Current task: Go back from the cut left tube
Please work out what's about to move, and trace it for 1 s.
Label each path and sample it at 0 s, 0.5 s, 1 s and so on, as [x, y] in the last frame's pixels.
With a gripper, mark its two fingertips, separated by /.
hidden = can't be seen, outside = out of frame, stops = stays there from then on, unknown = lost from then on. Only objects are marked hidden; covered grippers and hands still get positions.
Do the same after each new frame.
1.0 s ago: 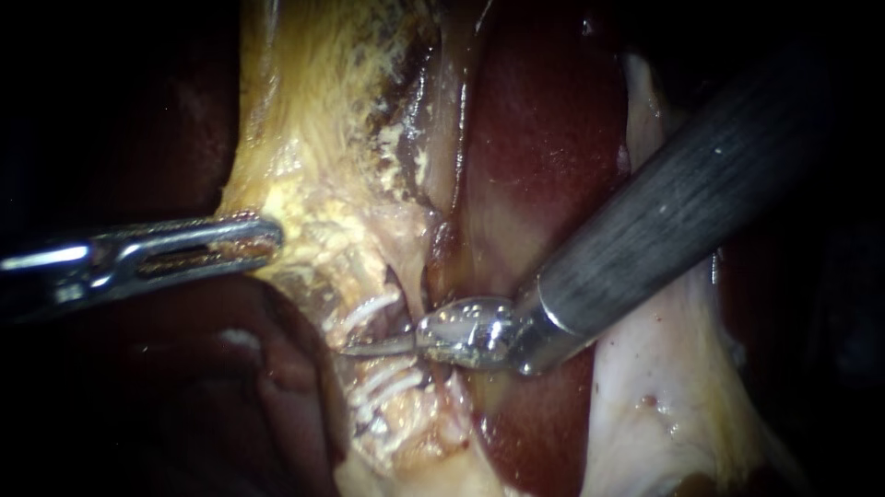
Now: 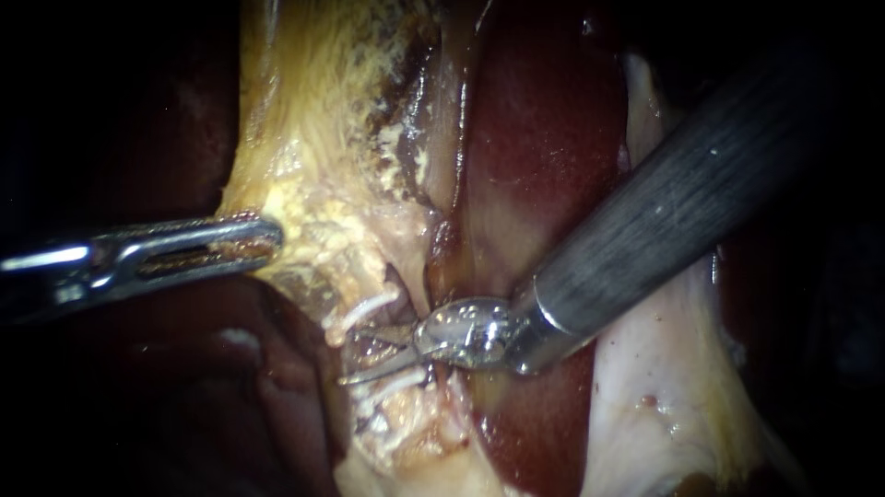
right gripper: [354, 333]/[339, 382] [355, 340]/[379, 402] [433, 306]/[451, 377]

